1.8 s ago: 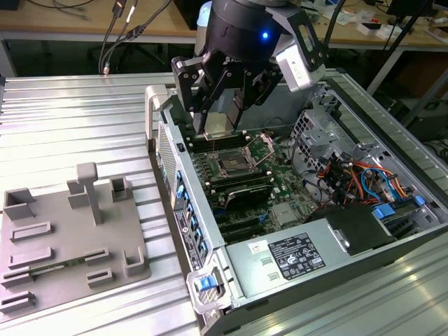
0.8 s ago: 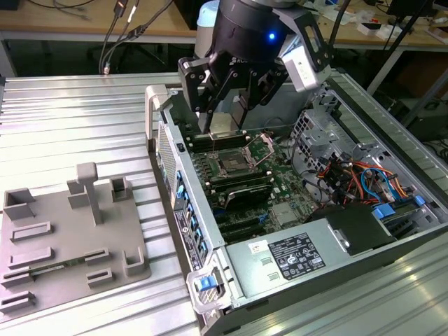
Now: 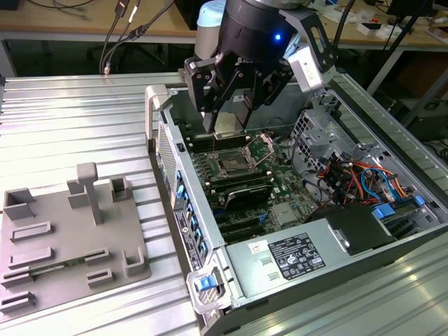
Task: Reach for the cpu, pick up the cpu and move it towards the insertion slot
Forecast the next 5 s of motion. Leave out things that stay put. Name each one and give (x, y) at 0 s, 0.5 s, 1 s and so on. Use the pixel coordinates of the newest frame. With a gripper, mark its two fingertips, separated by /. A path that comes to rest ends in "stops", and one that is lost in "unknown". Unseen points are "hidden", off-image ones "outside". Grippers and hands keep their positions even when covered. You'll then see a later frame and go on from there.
square silver CPU: (226, 124) (229, 124) (233, 124) (236, 124) (237, 124) (238, 124) (239, 124) (241, 124) (244, 121) (248, 118) (252, 115)
gripper: (235, 133)/(207, 137) (238, 132)/(211, 137) (242, 132)/(215, 136) (244, 132)/(217, 136) (246, 132)/(220, 136) (247, 132)/(221, 136) (247, 132)/(221, 136) (248, 132)/(222, 136) (251, 130)/(225, 134) (255, 127)/(230, 131) (259, 123)/(234, 127)

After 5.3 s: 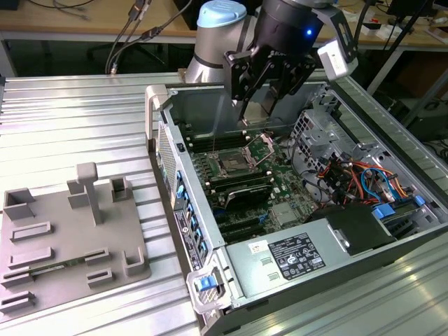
square silver CPU: (255, 113) (256, 109) (256, 106) (255, 103) (254, 101) (253, 98) (253, 97) (253, 95) (253, 95) (254, 94) (255, 92)
gripper: (260, 120)/(236, 123) (262, 116)/(238, 119) (263, 112)/(240, 115) (261, 109)/(238, 112) (260, 107)/(237, 109) (259, 105)/(237, 107) (259, 103)/(236, 105) (260, 102)/(237, 103) (260, 101)/(237, 102) (261, 100)/(239, 101) (263, 99)/(240, 100)

